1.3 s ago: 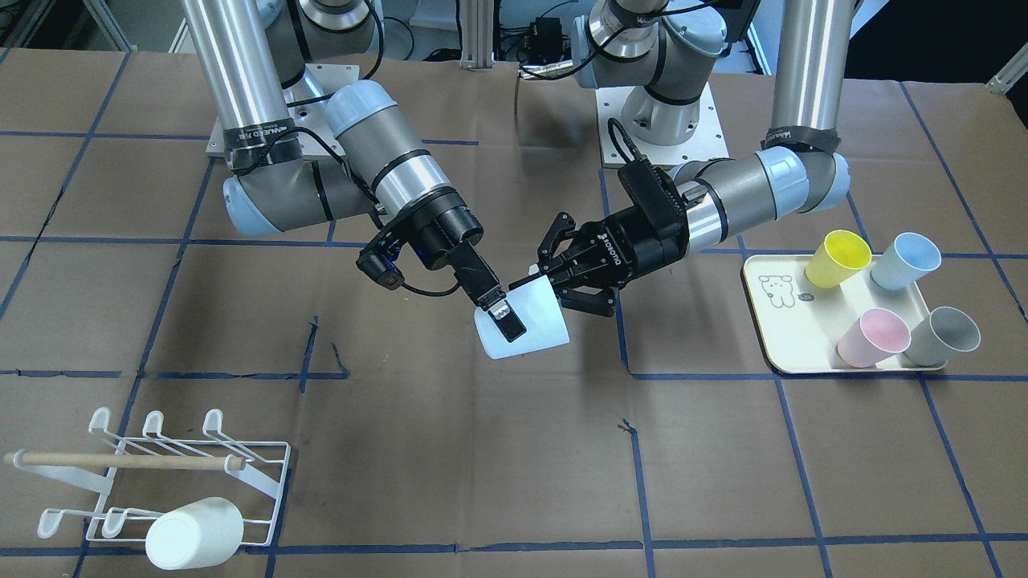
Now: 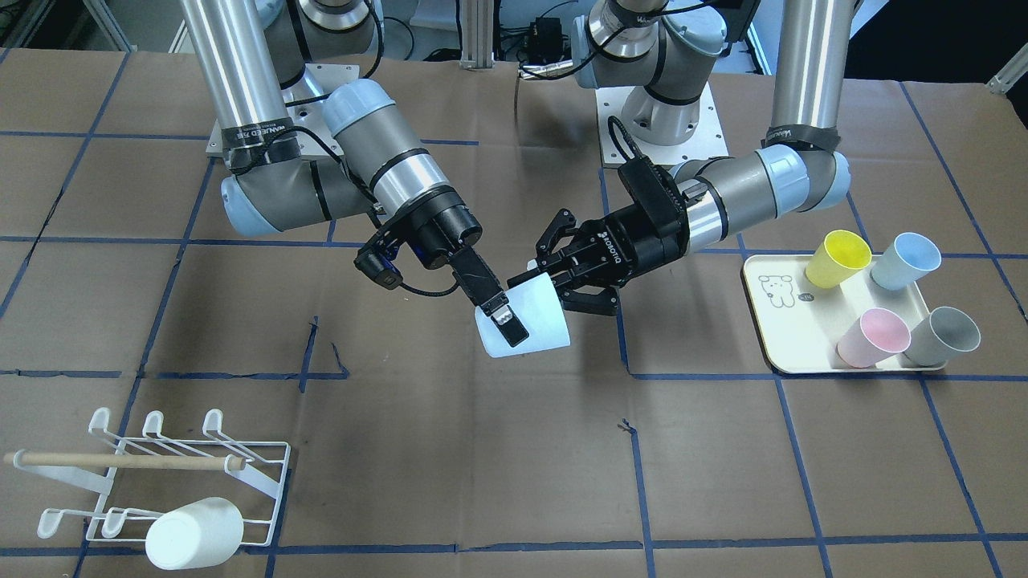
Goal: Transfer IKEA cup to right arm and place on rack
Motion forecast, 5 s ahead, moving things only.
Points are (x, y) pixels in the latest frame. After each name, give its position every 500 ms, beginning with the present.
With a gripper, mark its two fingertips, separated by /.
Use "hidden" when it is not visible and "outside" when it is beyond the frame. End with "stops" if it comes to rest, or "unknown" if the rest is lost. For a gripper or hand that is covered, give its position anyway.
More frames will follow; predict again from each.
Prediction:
light blue cup: (522, 318) (523, 316) (523, 315) (521, 314) (438, 338) (355, 363) (269, 387) (129, 420) (43, 454) (0, 487) (0, 511)
robot's left gripper: (513, 297)/(509, 290) (522, 309)/(505, 272) (533, 307)/(511, 259) (588, 312)/(557, 257) (633, 333)/(588, 263) (716, 422)/(651, 359) (761, 458)/(688, 421) (758, 404)/(681, 394) (762, 301)/(683, 300) (745, 277)/(665, 276) (751, 270)/(670, 264)
robot's right gripper: (520, 340)/(521, 342) (520, 338)/(521, 341) (521, 335)/(522, 338) (519, 336)/(520, 339) (477, 356)/(484, 358) (372, 377)/(382, 388) (259, 399)/(250, 417) (129, 441)/(92, 448) (27, 466)/outside outside outside

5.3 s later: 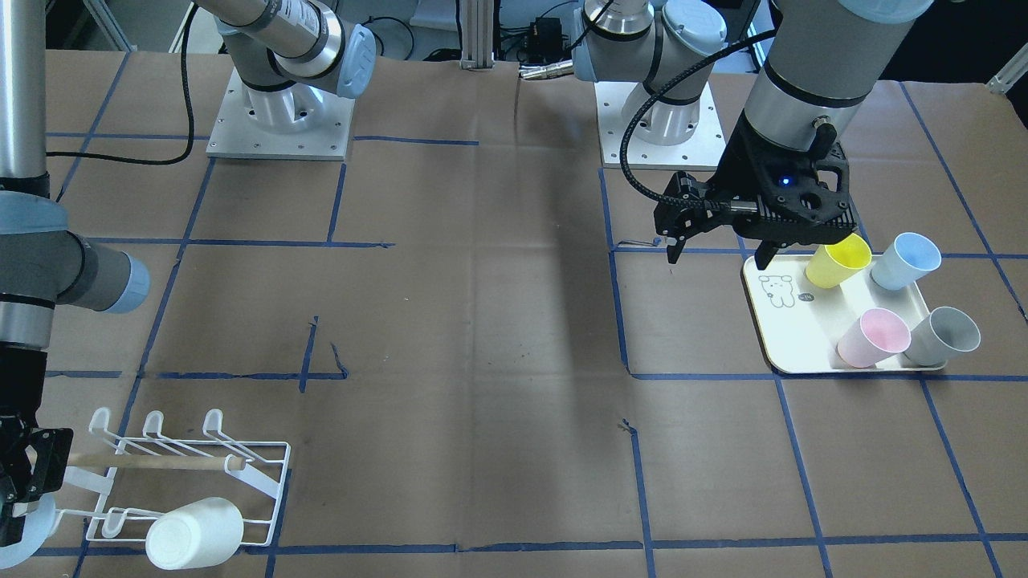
light blue cup: (0, 527) (21, 524) (42, 521) (65, 524) (79, 528) stops
robot's right gripper: (2, 545)/outside (34, 547)/outside (55, 542)/outside (63, 533)/outside (40, 532)/outside (3, 495)/outside (67, 390)/outside (211, 273)/(131, 279) (278, 197)/(205, 200) (297, 157)/(221, 162) (325, 183)/(246, 184)

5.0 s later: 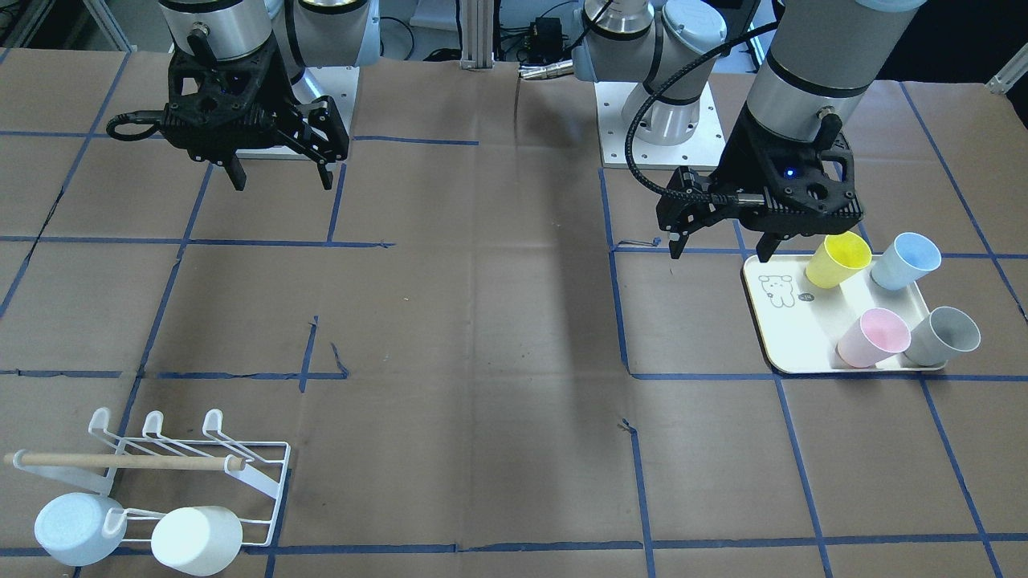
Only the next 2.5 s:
robot's right gripper: (326, 184)/(247, 185) (306, 195)/(227, 193) (292, 192)/(213, 190) stops

